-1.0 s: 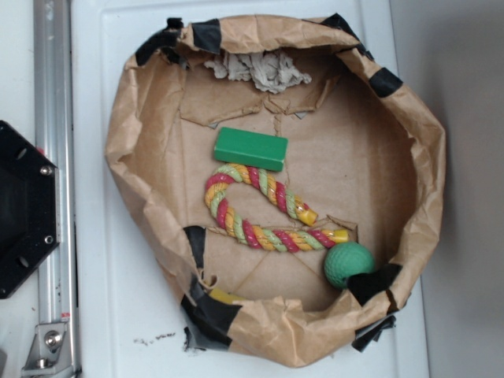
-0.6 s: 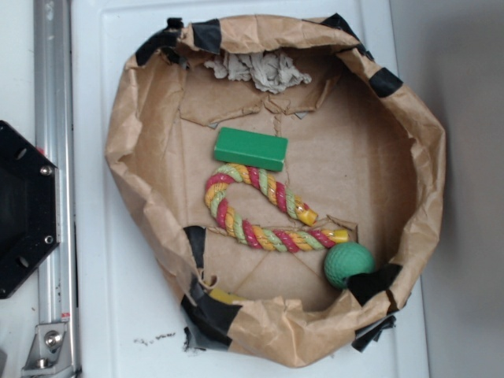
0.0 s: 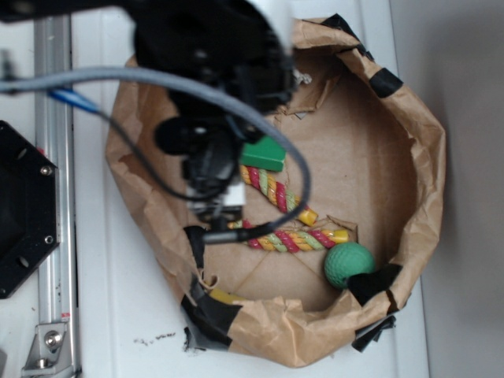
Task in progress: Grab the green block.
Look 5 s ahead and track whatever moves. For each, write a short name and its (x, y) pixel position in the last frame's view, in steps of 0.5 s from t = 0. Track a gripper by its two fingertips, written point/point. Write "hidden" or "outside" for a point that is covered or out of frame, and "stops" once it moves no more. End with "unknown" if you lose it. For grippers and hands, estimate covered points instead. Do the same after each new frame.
black robot gripper: (219, 169)/(230, 91) (224, 161)/(237, 89) (230, 153)/(245, 88) (228, 151)/(245, 89) (226, 150)/(244, 90) (225, 143)/(243, 86) (232, 139)/(248, 83) (260, 138)/(272, 75) (287, 142)/(298, 77) (252, 150)/(267, 86) (238, 150)/(255, 87)

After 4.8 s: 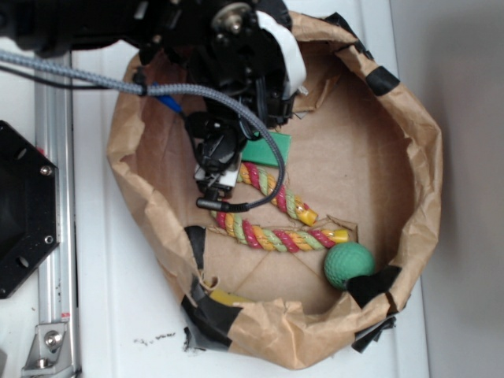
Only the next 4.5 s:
green block: (254, 146) (254, 146) (254, 146) (254, 146) (253, 146) (252, 146) (257, 129) (257, 119) (269, 124) (279, 133)
black robot gripper: (238, 150)/(255, 87) (238, 150)/(254, 87) (264, 153)/(269, 89) (281, 167)/(281, 105) (273, 172)/(277, 113) (261, 170)/(269, 117) (269, 145)/(267, 108) (271, 133)/(267, 101) (288, 139)/(283, 104) (303, 154)/(299, 111)

